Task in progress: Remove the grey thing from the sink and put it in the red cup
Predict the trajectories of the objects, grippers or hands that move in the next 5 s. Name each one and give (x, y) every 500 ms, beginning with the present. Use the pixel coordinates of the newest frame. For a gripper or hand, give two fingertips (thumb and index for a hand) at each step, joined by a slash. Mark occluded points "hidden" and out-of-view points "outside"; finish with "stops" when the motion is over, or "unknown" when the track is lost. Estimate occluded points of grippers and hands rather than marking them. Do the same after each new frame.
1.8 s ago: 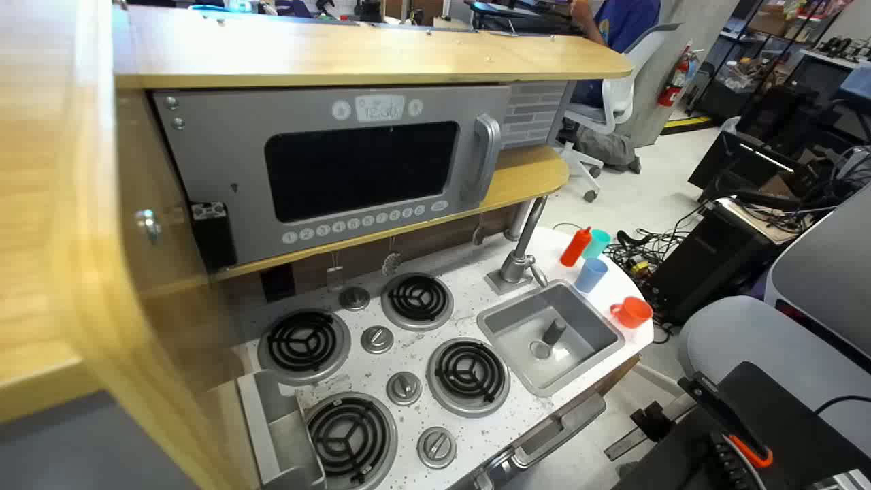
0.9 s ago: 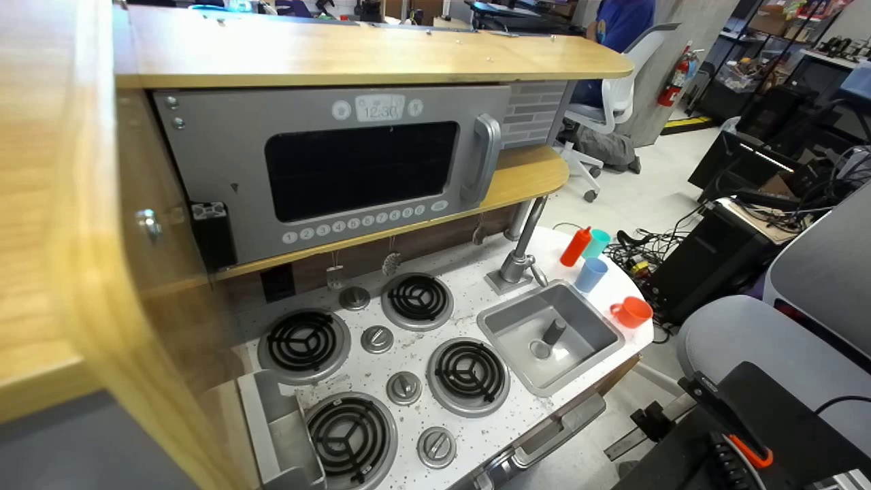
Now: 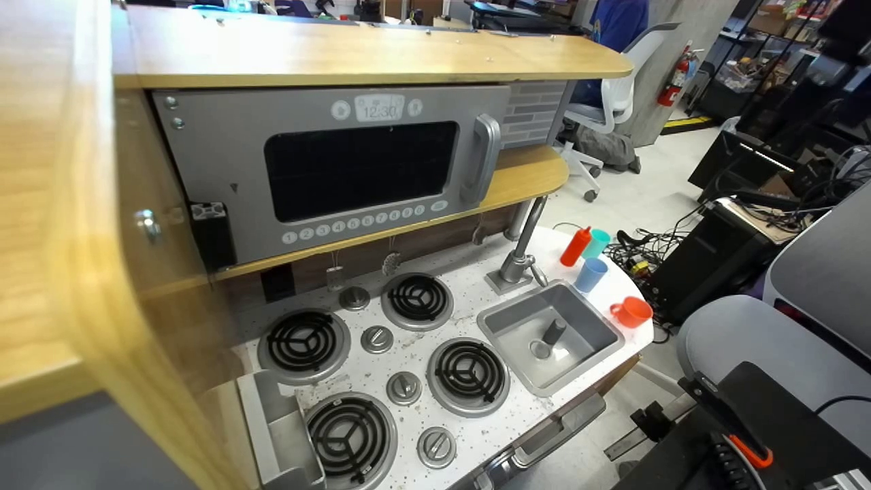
human hand: outside outside outside outside outside (865, 340)/(843, 363) (848, 341)/(824, 359) (832, 340)/(808, 357) (824, 338)/(802, 357) (832, 323)/(810, 341) (858, 323)/(841, 337)
gripper: (840, 123)/(794, 120) (760, 214)/(723, 224) (727, 246)/(691, 258) (695, 273)/(661, 288) (668, 298)/(637, 318) (638, 315)/(610, 336) (607, 315)/(580, 338) (591, 309)/(566, 332) (577, 313)/(554, 337) (570, 320)/(553, 335) (565, 314)/(556, 321)

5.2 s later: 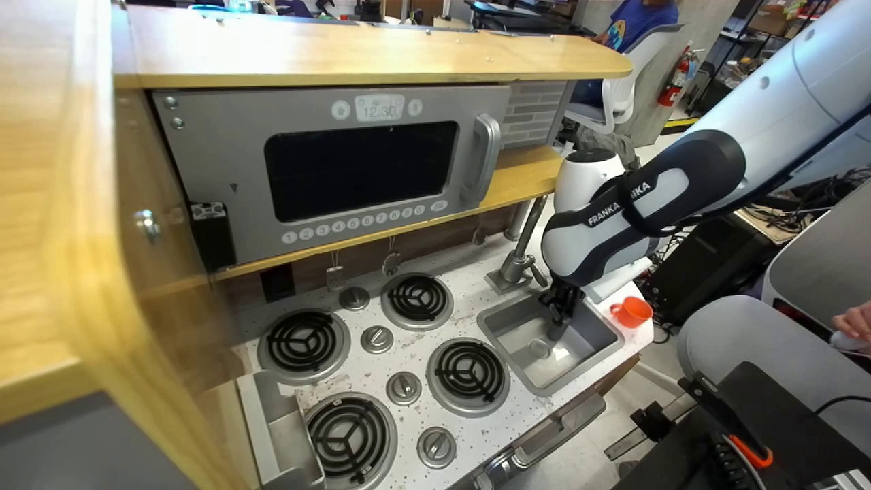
small grey cylinder: (558, 328) (560, 312) (589, 295) (615, 289) (641, 282) (659, 279) (651, 291) (648, 298) (643, 299) (641, 303) (637, 309)
gripper: (567, 315)/(558, 322) (567, 300)/(558, 306) (601, 283)/(590, 288) (654, 262)/(641, 265) (694, 266)/(680, 268) (689, 281)/(675, 284) (679, 296)/(666, 299) (662, 288)/(649, 291) (658, 289)/(646, 292) (650, 298)/(638, 302) (653, 297)/(631, 303)

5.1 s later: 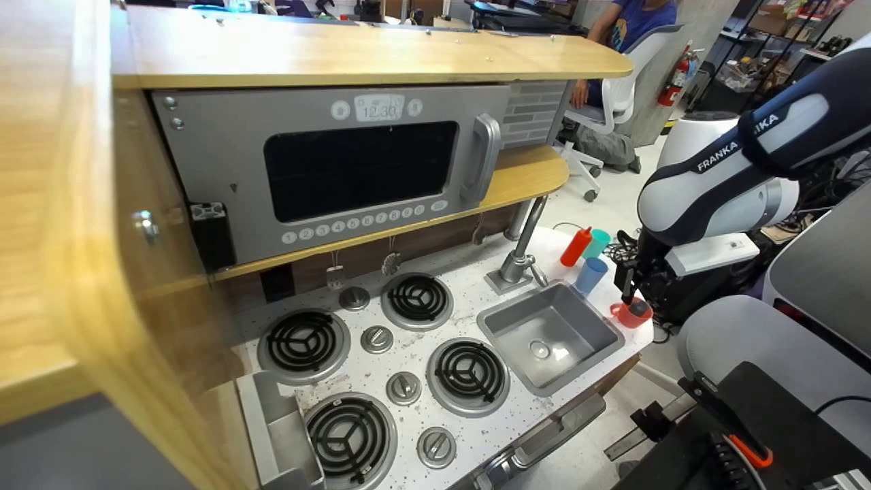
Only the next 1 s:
gripper: (656, 293)/(628, 301) (663, 272)/(626, 282) (714, 277)/(684, 286)

